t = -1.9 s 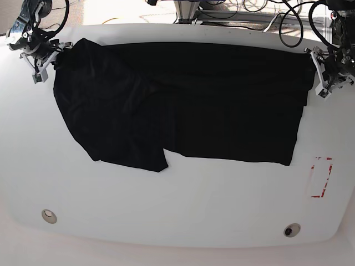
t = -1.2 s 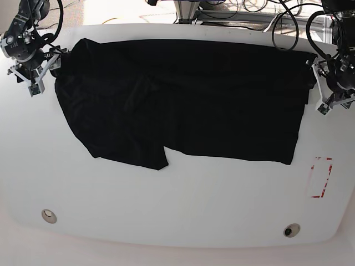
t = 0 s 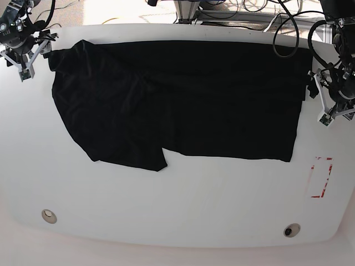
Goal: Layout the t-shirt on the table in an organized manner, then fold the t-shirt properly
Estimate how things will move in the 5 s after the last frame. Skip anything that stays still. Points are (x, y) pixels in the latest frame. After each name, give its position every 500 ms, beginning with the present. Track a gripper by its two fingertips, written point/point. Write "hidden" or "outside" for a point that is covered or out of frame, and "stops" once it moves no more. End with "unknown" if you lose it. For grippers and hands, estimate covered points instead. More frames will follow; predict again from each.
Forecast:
robot's left gripper: (330, 113)/(312, 100) (327, 121)/(309, 108) (317, 133)/(297, 122) (313, 153)/(292, 144) (314, 158)/(294, 153) (307, 155)/(288, 150) (308, 155)/(289, 151) (306, 153)/(288, 149) (296, 159)/(278, 157) (294, 159)/(277, 160) (287, 159)/(271, 158)
robot's right gripper: (45, 58)/(27, 63) (61, 78)/(48, 80) (64, 73)/(59, 73) (61, 95)/(45, 98) (71, 129)/(55, 132) (81, 142)/(68, 142) (84, 142)/(71, 141) (87, 139)/(82, 139) stops

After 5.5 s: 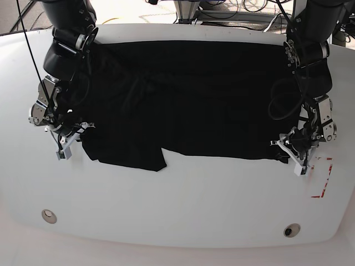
black t-shirt: (175, 100) (175, 100) (175, 97) (175, 90) (175, 81) (178, 76) stops
robot's left gripper: (282, 158)/(275, 158) (280, 157)/(280, 157) (282, 153)/(281, 153) (290, 140)/(290, 140) (300, 123)/(300, 123) (307, 109)/(307, 109) (322, 106)/(305, 99) (332, 111)/(316, 103) (350, 125)/(333, 119) (350, 129)/(332, 123) (345, 129)/(327, 123)
robot's right gripper: (85, 138)/(83, 139) (85, 139)/(84, 139) (71, 137)/(69, 138) (64, 127)/(63, 127) (62, 111)/(60, 111) (70, 90)/(69, 90) (80, 79)/(56, 87) (77, 103)/(51, 110) (106, 114)/(81, 119) (125, 109)/(102, 114) (121, 110)/(119, 110)

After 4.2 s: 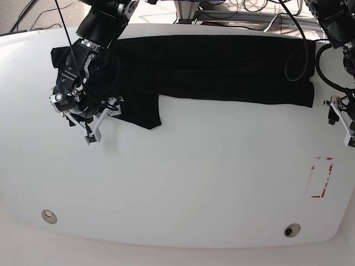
black t-shirt: (180, 73) (180, 73) (179, 74) (179, 74) (183, 70) (186, 67) (186, 66) (186, 66) (186, 66) (187, 66) (185, 78)
robot's left gripper: (349, 130)/(332, 125) (348, 130)/(330, 124) (345, 129)/(328, 123) (340, 129)/(322, 123) (333, 124)/(316, 118) (330, 115)/(313, 111) (327, 115)/(311, 110) (324, 126)/(307, 120) (297, 113)/(285, 106) (287, 89)/(285, 87) (274, 101)/(273, 100)
robot's right gripper: (115, 114)/(91, 119) (124, 108)/(107, 112) (116, 112)/(114, 113) (114, 117)/(112, 117) (127, 77)/(125, 78) (135, 55)/(134, 57) (146, 38)/(130, 58) (138, 56)/(128, 69) (118, 80)/(111, 87) (110, 68)/(109, 69) (108, 73)/(108, 73)

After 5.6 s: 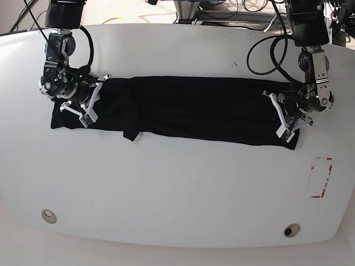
black t-shirt: (179, 109) (180, 105) (180, 104) (179, 103) (179, 103) (177, 102) stops
robot's left gripper: (270, 118)/(268, 117) (274, 115)/(271, 113) (281, 121)/(271, 114) (281, 122)/(271, 115) (281, 122)/(271, 115) (282, 122)/(272, 115) (282, 122)/(272, 115) (282, 122)/(272, 115) (281, 123)/(271, 116) (287, 139)/(276, 132) (291, 136)/(288, 134)
robot's right gripper: (103, 103)/(102, 103) (98, 114)/(80, 124) (129, 106)/(110, 119) (143, 98)/(129, 109) (135, 106)/(133, 108) (146, 88)/(144, 90) (175, 71)/(164, 84) (158, 80)/(146, 94) (131, 96)/(117, 109) (91, 110)/(78, 117) (101, 109)/(100, 109)

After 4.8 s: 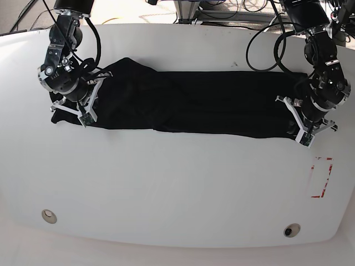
black t-shirt: (176, 101) (176, 101) (176, 101) (176, 101) (180, 102) (180, 102) (180, 102) (181, 102) (181, 102) (175, 102) (159, 103)
robot's left gripper: (291, 136)/(288, 135) (289, 127)/(286, 126) (289, 125)/(286, 123) (291, 123)/(289, 122) (322, 126)/(308, 124) (313, 120)/(301, 120) (303, 119)/(291, 118) (287, 119)/(279, 118) (285, 114)/(283, 114) (259, 126)/(256, 124) (207, 127)/(205, 125)
robot's right gripper: (96, 108)/(95, 109) (104, 106)/(103, 106) (75, 109)/(74, 109) (87, 109)/(86, 109) (101, 108)/(100, 108) (101, 109)/(100, 109) (102, 108)/(101, 109) (102, 108)/(101, 109) (102, 108)/(101, 109) stops

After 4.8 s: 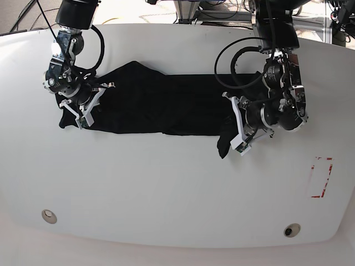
black t-shirt: (164, 103) (151, 103) (150, 103) (150, 103) (150, 102) (151, 102) (151, 98) stops
robot's left gripper: (227, 124)/(225, 122) (190, 122)/(187, 120) (186, 123)/(184, 121) (189, 134)/(175, 123) (188, 154)/(175, 139) (233, 138)/(228, 133) (230, 124)/(225, 120) (224, 118)/(220, 116) (227, 118)/(223, 115) stops
robot's right gripper: (104, 109)/(103, 109) (105, 109)/(104, 109) (106, 108)/(105, 109) (107, 107)/(106, 107) (107, 107)/(106, 107) (107, 107)/(106, 107) (106, 106)/(105, 107) (101, 120)/(82, 127) (63, 111)/(46, 111) (59, 104)/(43, 99) (62, 102)/(48, 96)

